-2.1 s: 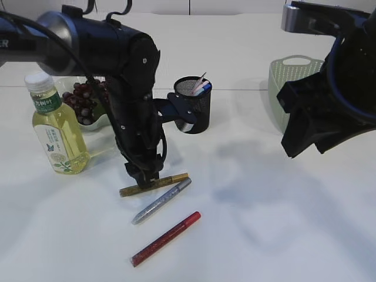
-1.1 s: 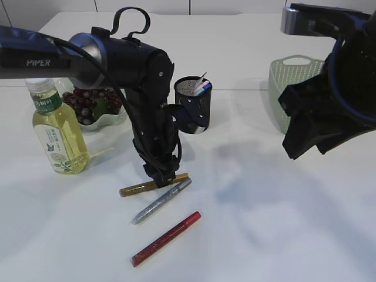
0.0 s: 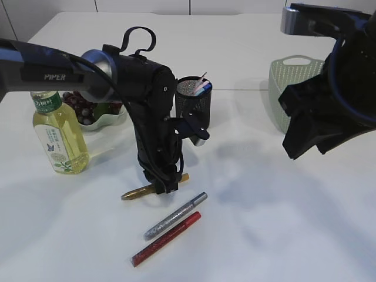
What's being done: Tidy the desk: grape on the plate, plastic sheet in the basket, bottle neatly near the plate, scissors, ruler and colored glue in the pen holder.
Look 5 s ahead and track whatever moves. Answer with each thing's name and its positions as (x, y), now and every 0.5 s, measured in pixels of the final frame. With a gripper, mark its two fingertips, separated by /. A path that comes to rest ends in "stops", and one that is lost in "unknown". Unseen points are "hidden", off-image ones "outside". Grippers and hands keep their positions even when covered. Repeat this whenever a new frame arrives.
gold glitter glue pen: (156, 187) (162, 190) (159, 159) (156, 128) (153, 97) (163, 49) (180, 46) (186, 57) (188, 71) (190, 84) (191, 93)
silver glitter glue pen: (176, 216) (170, 208) (172, 210) stops
robot's left gripper: (161, 186)/(163, 191) (168, 190)/(170, 193) (151, 166)/(154, 167) (158, 135)/(162, 136) (157, 95)/(161, 96) (168, 45)/(172, 45) (186, 40)/(190, 40) (194, 52)/(197, 52) (193, 60)/(200, 60) (190, 64)/(203, 65) (168, 59)/(182, 62)

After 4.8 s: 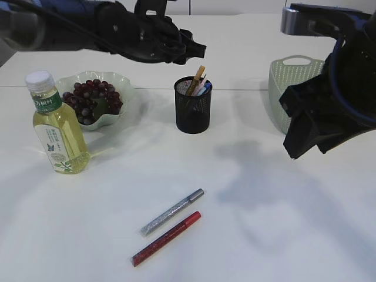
silver glitter glue pen: (172, 213) (172, 213) (172, 213) (172, 213) (172, 213) (173, 214) (173, 214) (171, 211) (173, 165) (176, 86) (186, 44)
robot's left gripper: (183, 49)/(197, 51) (152, 103)/(166, 110) (168, 173)/(180, 182) (167, 195)/(178, 204) (169, 207)/(179, 216) (174, 209)/(183, 218) (174, 214)/(182, 221) (175, 217)/(176, 218) (166, 192)/(167, 193) (178, 107)/(180, 108) (189, 36)/(191, 37)

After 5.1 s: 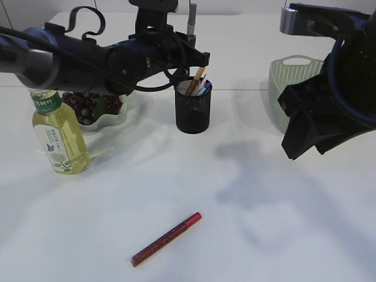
silver glitter glue pen: (189, 41) (188, 56) (188, 61) (188, 74) (188, 89) (188, 93) stops
robot's left gripper: (195, 41)/(196, 42) (194, 58)/(195, 58) (192, 60)/(195, 61) (191, 57)/(199, 59) (188, 59)/(197, 61) (161, 128)/(175, 135) (165, 183)/(178, 193) (160, 211)/(173, 226) (161, 227)/(174, 243) (163, 229)/(177, 245) (173, 234)/(185, 249)

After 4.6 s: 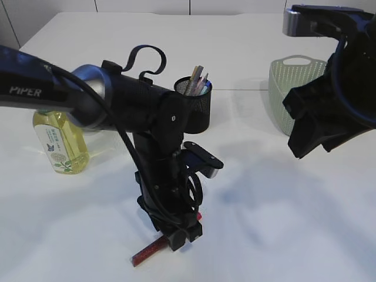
red glitter glue pen: (167, 239) (167, 239) (167, 240) (167, 240) (168, 241) (170, 238) (169, 229) (169, 149) (184, 80) (197, 33) (186, 58)
robot's left gripper: (165, 232)/(178, 248) (173, 234)/(184, 249) (171, 236)/(182, 250) (165, 239)/(175, 254) (166, 242)/(172, 251) (169, 245)/(170, 247) (171, 233)/(172, 234) (169, 153)/(170, 154) (189, 55)/(191, 56) (204, 43)/(206, 43) (190, 60)/(192, 60)

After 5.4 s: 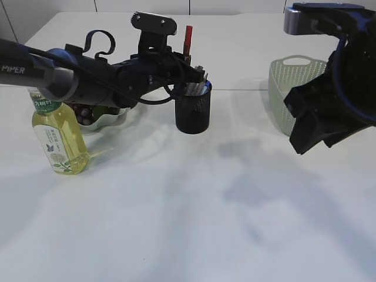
red glitter glue pen: (185, 59) hidden hidden hidden (189, 102) stops
robot's left gripper: (190, 61)/(192, 61) (195, 64)/(196, 64) (188, 72)/(202, 75) (182, 55)/(205, 60) (129, 15)/(158, 23) outside outside stops
robot's right gripper: (298, 146)/(324, 140) (296, 144)/(322, 138) (294, 141)/(321, 136) (293, 141)/(320, 135) (284, 137)/(323, 128) (313, 113)/(353, 100) outside outside stops

